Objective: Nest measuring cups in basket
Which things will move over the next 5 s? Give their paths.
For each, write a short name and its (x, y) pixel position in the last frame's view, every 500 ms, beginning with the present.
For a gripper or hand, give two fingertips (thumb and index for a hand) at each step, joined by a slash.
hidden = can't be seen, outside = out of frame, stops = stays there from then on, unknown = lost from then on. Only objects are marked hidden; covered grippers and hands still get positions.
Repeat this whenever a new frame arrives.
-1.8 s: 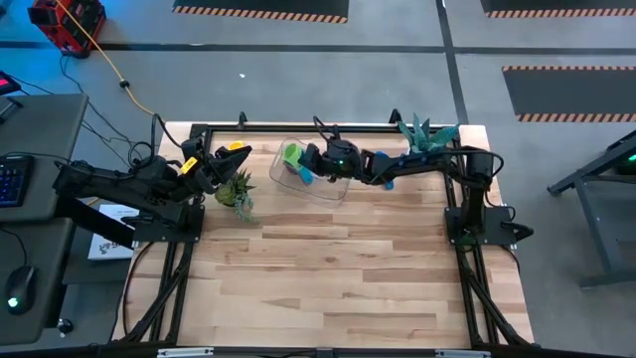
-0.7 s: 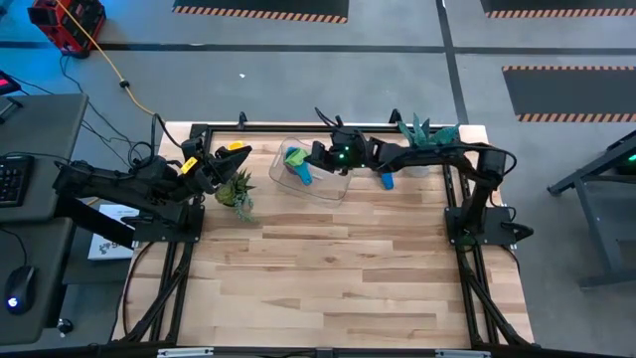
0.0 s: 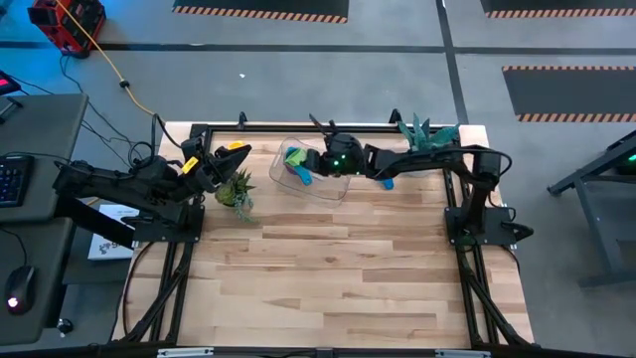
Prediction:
green measuring cup: (297, 158) (296, 156) (295, 154) (295, 153) (295, 153) (294, 153) (294, 153) (291, 146) stops
robot's right gripper: (301, 163)/(301, 163) (304, 163)/(304, 163) (305, 158)/(305, 158) (307, 158)/(313, 160) (298, 155)/(307, 162) (285, 150)/(293, 158) (290, 154)/(295, 157) (292, 154)/(292, 154) (289, 158)/(289, 158) (293, 150)/(293, 150) (292, 154)/(292, 154)

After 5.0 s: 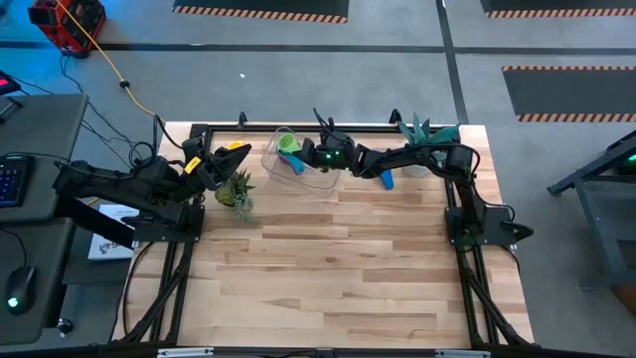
robot's right gripper: (292, 154)/(292, 154) (292, 153)/(293, 155) (291, 157)/(296, 162) (290, 159)/(294, 164) (301, 163)/(305, 168) (296, 164)/(302, 168) (294, 161)/(299, 165) (292, 163)/(303, 170) (289, 161)/(300, 170) (279, 165)/(289, 164) (357, 181)/(372, 178)

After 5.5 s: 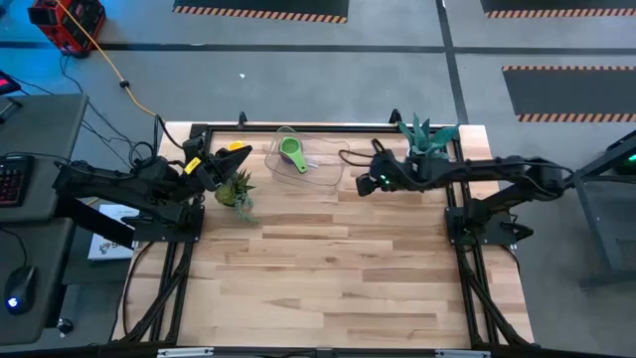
green measuring cup: (292, 152) (292, 152) (292, 152) (292, 152) (292, 152) (292, 152) (292, 152) (294, 153) (304, 160) (308, 165) (309, 166)
clear plastic basket: (306, 161) (306, 161) (306, 161) (306, 161) (306, 161) (306, 161) (306, 161) (308, 162) (320, 166) (324, 168) (325, 169)
blue measuring cup: hidden (384, 170) (384, 172) (379, 184) (366, 194) (334, 172) (301, 151) (323, 163) (339, 173) (323, 166) (313, 161)
robot's right gripper: (358, 180)/(373, 177) (367, 175)/(380, 163) (373, 172)/(382, 165) (373, 186)/(374, 185) (352, 184)/(352, 184) (293, 140)/(293, 140) (296, 146)/(296, 146) (316, 160)/(316, 160) (330, 173)/(330, 173) (325, 169)/(325, 169) (304, 156)/(304, 156)

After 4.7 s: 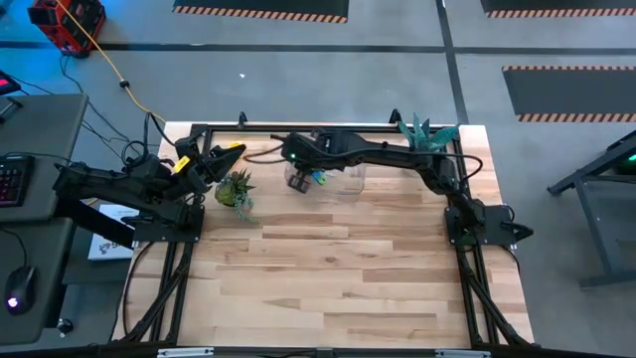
robot's left gripper: (246, 147)/(241, 152) (245, 147)/(241, 151) (246, 147)/(242, 152) (246, 147)/(242, 151) (246, 147)/(242, 151) (246, 147)/(242, 151) (247, 148)/(243, 153) (247, 133)/(257, 134) (232, 152)/(244, 152) stops
robot's right gripper: (301, 161)/(301, 161) (305, 160)/(305, 159) (306, 161)/(306, 161) (305, 164)/(305, 163) (303, 166)/(305, 162) (309, 173)/(312, 162) (325, 176)/(329, 166) (346, 175)/(352, 167) (351, 180)/(357, 171) (353, 182)/(359, 173) (354, 174)/(362, 166)

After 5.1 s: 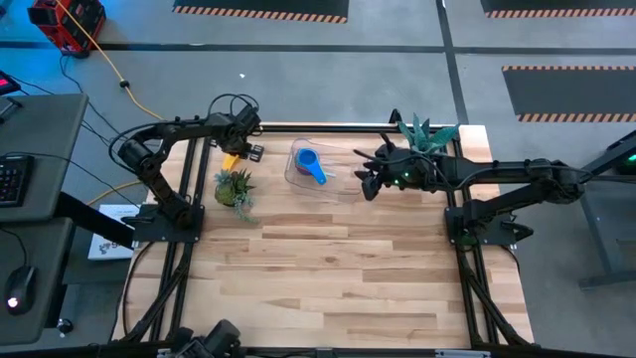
yellow measuring cup: (234, 155) (236, 140) (268, 123) (302, 124) (310, 132) (315, 130) (320, 127) (317, 147) (315, 167) (308, 163) (312, 162)
robot's left gripper: (236, 153)/(243, 156) (241, 146)/(242, 146) (267, 113)/(267, 113) (311, 124)/(311, 124) (310, 126)/(310, 126) (312, 128)/(312, 128) (308, 122)/(313, 123) (283, 126)/(292, 131) (283, 140)/(287, 145) stops
robot's right gripper: (355, 173)/(362, 165) (355, 171)/(363, 164) (352, 171)/(359, 164) (323, 172)/(328, 162) (313, 162)/(321, 151) (310, 153)/(312, 149) (330, 143)/(330, 143) (360, 174)/(360, 174) (322, 177)/(322, 177) (308, 171)/(308, 171) (312, 169)/(312, 169)

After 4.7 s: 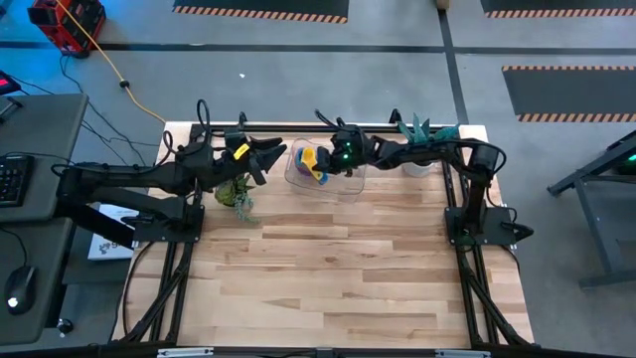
human hand: outside outside outside outside (575, 100)/(562, 124) (568, 226)/(557, 241) outside outside outside outside outside
robot's left gripper: (283, 140)/(286, 146) (282, 140)/(286, 146) (283, 140)/(286, 146) (282, 140)/(286, 146) (282, 139)/(287, 148) (285, 144)/(289, 153) (279, 174)/(279, 174) (259, 186)/(259, 186) (243, 194)/(243, 194) (250, 207)/(250, 207) (251, 207)/(251, 207)
robot's right gripper: (312, 170)/(312, 170) (311, 168)/(313, 169) (321, 163)/(327, 165) (323, 155)/(328, 154) (350, 166)/(352, 162) (368, 194)/(368, 193) (371, 197)/(371, 197) (371, 203)/(371, 203) (371, 205)/(371, 205) (372, 207)/(372, 207) (391, 214)/(391, 214)

